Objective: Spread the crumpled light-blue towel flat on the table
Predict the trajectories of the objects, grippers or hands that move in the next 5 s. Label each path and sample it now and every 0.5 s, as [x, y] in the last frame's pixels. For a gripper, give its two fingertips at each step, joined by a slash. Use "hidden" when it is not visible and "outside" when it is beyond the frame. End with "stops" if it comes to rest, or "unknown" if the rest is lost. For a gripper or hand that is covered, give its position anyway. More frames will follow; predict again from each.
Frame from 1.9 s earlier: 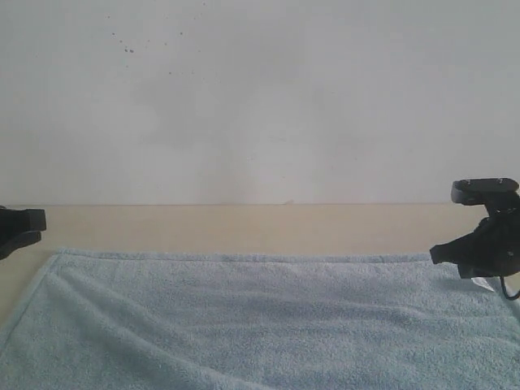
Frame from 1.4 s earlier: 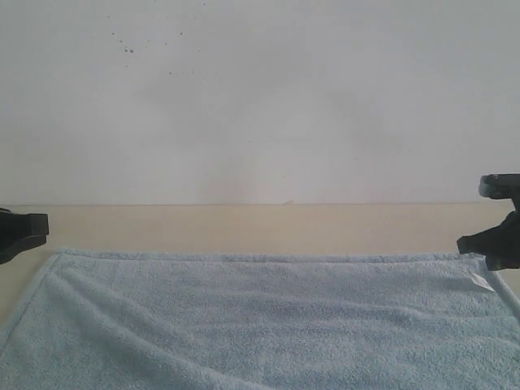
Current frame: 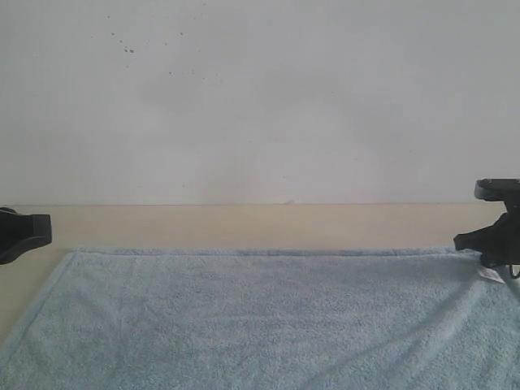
robot's left gripper: [46, 235]/[50, 234] [41, 235]/[55, 233] [45, 258]/[69, 254] [43, 270]/[68, 266] [56, 342]/[81, 341] [31, 367]/[58, 366] [19, 366]/[45, 366] outside [26, 384]/[53, 385] [10, 381]/[37, 381] outside/[20, 301]
robot's right gripper: [486, 268]/[487, 268] [491, 228]/[492, 228] outside outside outside outside outside outside outside outside outside

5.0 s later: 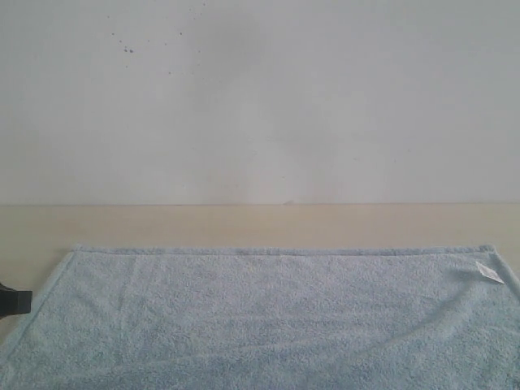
robot's left gripper: outside/[20, 301] outside/[19, 300] [1, 300]/[30, 299] outside outside outside outside outside outside stops
robot's right gripper: outside outside outside/[204, 87] outside [508, 120]/[509, 120] outside outside outside outside outside outside

